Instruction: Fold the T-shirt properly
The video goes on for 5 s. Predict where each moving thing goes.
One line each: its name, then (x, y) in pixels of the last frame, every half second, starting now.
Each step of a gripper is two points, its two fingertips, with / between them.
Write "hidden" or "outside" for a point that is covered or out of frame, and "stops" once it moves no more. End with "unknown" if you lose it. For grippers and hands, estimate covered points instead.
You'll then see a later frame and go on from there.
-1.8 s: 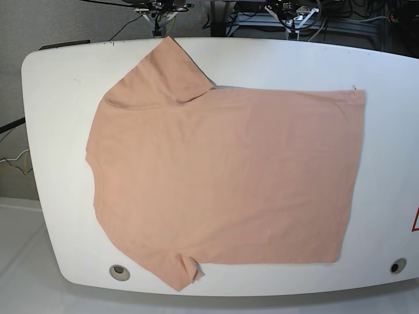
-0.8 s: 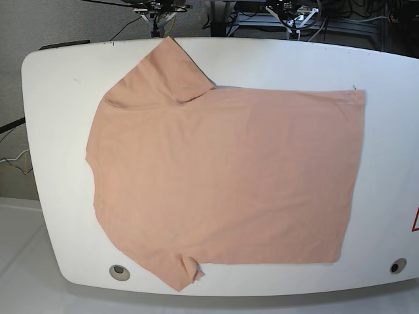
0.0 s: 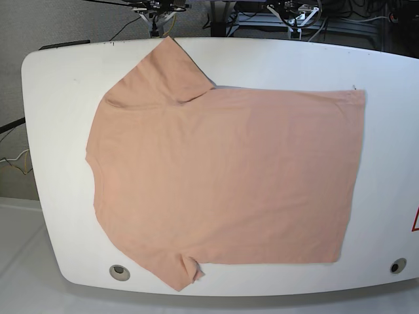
robot's left gripper: (288, 18)/(287, 18) (289, 12)/(289, 12) (288, 16)/(288, 16) (288, 14)/(288, 14) (288, 13)/(288, 13) (288, 13)/(287, 13) (288, 10)/(287, 10) (288, 3)/(287, 3) (289, 3)/(288, 3) (293, 5)/(293, 5) outside
robot's right gripper: (170, 13)/(170, 13) (169, 12)/(169, 12) (169, 14)/(168, 14) (168, 13)/(167, 13) (168, 14)/(167, 14) (168, 13)/(167, 13) (167, 10)/(167, 10) (167, 8)/(167, 8) (167, 6)/(166, 6) outside outside

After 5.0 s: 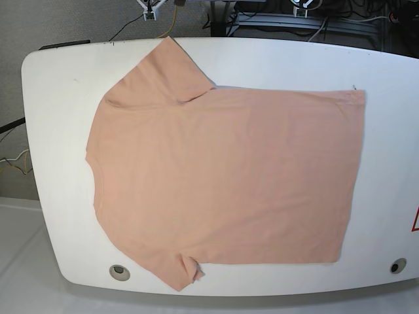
robot's left gripper: outside (303, 3)/(302, 3) (306, 4)/(306, 4) (332, 2)/(332, 2) (338, 0)/(337, 0) (350, 9)/(350, 9) (354, 20)/(354, 20) (365, 38)/(365, 37) (372, 57)/(371, 57) (377, 70)/(376, 70) (375, 78)/(375, 77)
robot's right gripper: outside outside outside outside outside outside outside (105, 10)/(104, 10) (88, 42)/(87, 42) (88, 55)/(87, 55) (83, 71)/(82, 71)

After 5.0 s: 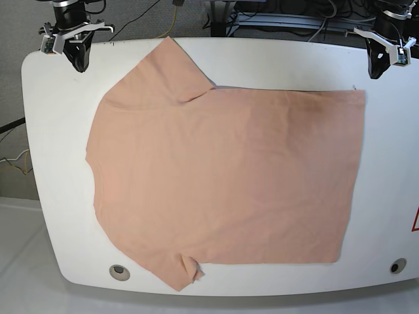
robot's left gripper: (375, 78)/(375, 77) (383, 88)/(373, 87) (389, 93)/(374, 91) (393, 101)/(376, 99) (392, 104)/(376, 103) (392, 103)/(376, 101) (391, 99)/(375, 98) (397, 102)/(382, 103) (406, 98)/(392, 100) (402, 93)/(388, 96) (402, 93)/(385, 96)
robot's right gripper: (83, 71)/(82, 71) (91, 84)/(75, 83) (94, 102)/(77, 102) (97, 104)/(80, 101) (102, 104)/(87, 101) (106, 100)/(94, 95) (109, 97)/(96, 92) (116, 94)/(104, 88) (121, 93)/(109, 87) (129, 95)/(117, 91) (144, 98)/(132, 95)

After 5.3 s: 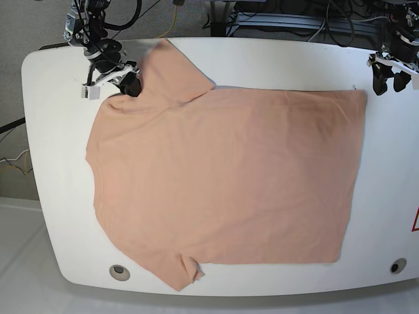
robot's left gripper: (398, 92)/(382, 94) (399, 90)/(384, 93) (392, 84)/(378, 88) (386, 84)/(373, 88) (376, 88)/(364, 91) (364, 93)/(353, 94) (358, 96)/(346, 99) (353, 98)/(343, 100) (343, 94)/(343, 94) (362, 98)/(352, 103) (367, 98)/(356, 103)
robot's right gripper: (138, 95)/(135, 94) (138, 93)/(137, 92) (144, 92)/(143, 92) stops

